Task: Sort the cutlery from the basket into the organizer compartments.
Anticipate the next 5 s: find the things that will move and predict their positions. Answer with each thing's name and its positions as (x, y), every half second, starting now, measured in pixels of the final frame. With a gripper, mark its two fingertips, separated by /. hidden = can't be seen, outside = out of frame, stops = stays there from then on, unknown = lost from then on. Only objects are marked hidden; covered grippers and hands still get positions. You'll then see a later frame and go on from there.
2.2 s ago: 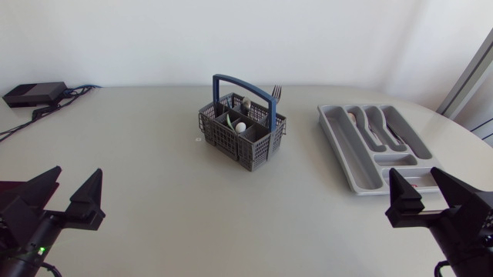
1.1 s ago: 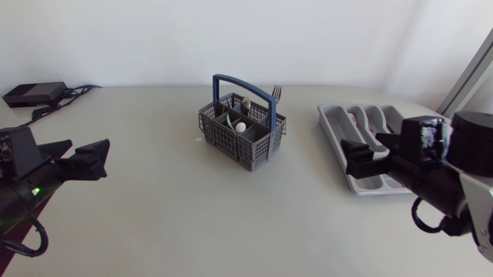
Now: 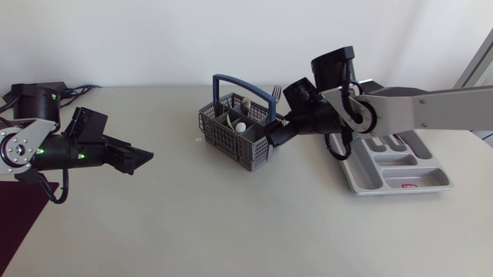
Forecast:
gray cutlery basket with blue handle: (243, 129) (241, 129) (243, 137) (247, 149) (252, 162) (251, 161) (239, 158) (223, 155) (226, 154) stops
light green plastic spoon: (233, 130) (230, 133) (231, 142) (234, 155) (238, 168) (238, 168) (232, 167) (224, 165) (229, 164) stops
white plastic spoon: (238, 133) (235, 136) (236, 145) (240, 159) (244, 173) (244, 173) (240, 170) (235, 166) (241, 164) (244, 164) hidden
robot's left gripper: (133, 151)/(156, 162) (137, 147)/(158, 158) (140, 146)/(161, 158) (157, 152)/(175, 163) (188, 138)/(191, 140) (207, 146)/(207, 146) (196, 153)/(196, 153) (179, 169)/(179, 169) (183, 171)/(184, 171) (165, 161)/(168, 164) (167, 167)/(171, 175)
robot's right gripper: (264, 134)/(288, 121) (263, 120)/(268, 116) (273, 139)/(277, 136) (282, 164)/(296, 152) (311, 167)/(313, 166) (301, 176)/(301, 176) (287, 159)/(287, 159) (269, 141)/(269, 141) (278, 144)/(278, 144) (291, 143)/(300, 137) (266, 149)/(278, 139)

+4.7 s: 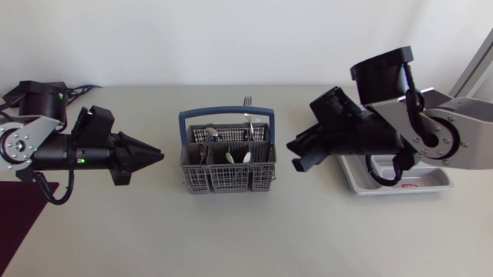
light green plastic spoon: (232, 164) (232, 164) (232, 164) hidden hidden hidden (230, 158) (247, 120) (338, 122) hidden hidden
robot's left gripper: (162, 158)/(165, 163) (173, 168)/(177, 177) (180, 172)/(184, 183) (182, 173)/(186, 184) (182, 177)/(186, 188) (183, 182)/(188, 193) (182, 181)/(186, 192) (184, 182)/(188, 193) (201, 164)/(206, 174) (220, 162)/(226, 173) (225, 163)/(231, 173)
robot's right gripper: (286, 148)/(297, 140) (249, 149)/(262, 139) (230, 152)/(243, 142) (225, 162)/(236, 152) (225, 161)/(233, 155) (229, 160)/(229, 160) (224, 144)/(224, 144) (247, 107)/(247, 107) (341, 111)/(341, 111) (406, 153)/(406, 153) (427, 162)/(427, 162)

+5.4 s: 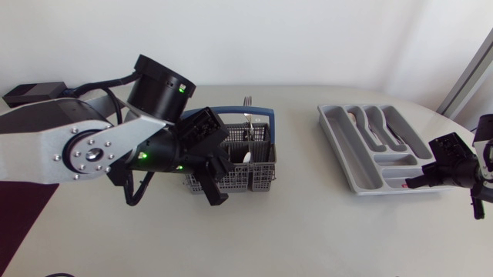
white plastic spoon: (244, 164) (244, 164) (244, 164) hidden hidden hidden hidden hidden (254, 138) (278, 160) (289, 171)
robot's left gripper: (228, 163)/(233, 174) (236, 165)/(242, 175) (240, 162)/(248, 171) (238, 157)/(247, 165) (242, 163)/(250, 170) (244, 162)/(249, 166) (245, 158)/(245, 159) (241, 139)/(241, 139) (254, 129)/(254, 129) (280, 159)/(280, 159) (293, 164)/(293, 164)
robot's right gripper: (422, 173)/(423, 173) (405, 184)/(422, 178) (400, 181)/(431, 170) (392, 177)/(424, 164) (384, 179)/(415, 166) (381, 180)/(414, 167) (380, 182)/(412, 168) (374, 184)/(407, 168) (339, 174)/(368, 150) (306, 185)/(327, 154) (285, 193)/(300, 162)

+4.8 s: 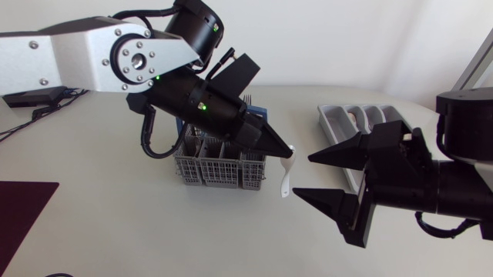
white plastic spoon: (287, 169) (291, 174) (313, 171) (334, 169) (365, 165) (408, 161) (423, 167) (418, 175) (410, 183) stops
robot's left gripper: (290, 163)/(290, 163) (294, 166)/(294, 167) (293, 168)/(294, 169) (258, 128)/(271, 136) (203, 132)/(219, 149) (191, 135)/(207, 154) (201, 138)/(216, 159) (200, 138)/(215, 159) (191, 139)/(206, 160) (172, 148)/(187, 169) (164, 149)/(177, 168)
robot's right gripper: (291, 193)/(308, 159) (282, 190)/(291, 169) (281, 186)/(282, 183) (302, 187)/(303, 187) (362, 164)/(362, 164) (404, 163)/(405, 163) (418, 171)/(418, 171) (413, 180)/(418, 176) (411, 185)/(432, 166) (377, 179)/(400, 155) (315, 168)/(340, 142)

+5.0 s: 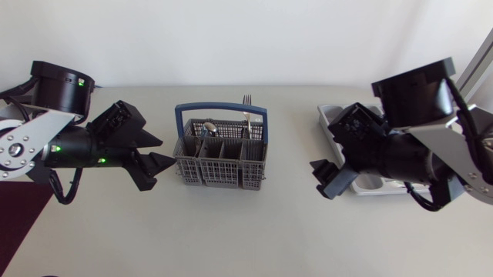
robot's left gripper: (163, 149)/(177, 168) (158, 146)/(171, 165) (157, 152)/(169, 168) (166, 157)/(177, 172) (169, 156)/(179, 172) (168, 157)/(178, 173) (163, 158)/(173, 174) stops
robot's right gripper: (309, 167)/(334, 142) (268, 169)/(292, 142) (226, 167)/(252, 143) (185, 154)/(214, 134) (181, 150)/(205, 138) (184, 153)/(202, 144) (184, 150)/(201, 143) (186, 145)/(203, 138) (190, 142)/(206, 137) (191, 143)/(204, 138) (193, 144)/(201, 141)

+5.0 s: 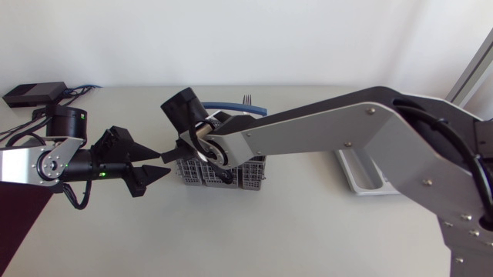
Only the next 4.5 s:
robot's right gripper: (192, 144)/(202, 141) (193, 144)/(198, 143) (192, 146)/(196, 145) (188, 147)/(199, 143) (186, 145)/(197, 140) (185, 146)/(191, 143) (190, 145)/(191, 144) (189, 145)/(189, 145) (191, 143)/(191, 143) (185, 127)/(185, 127)

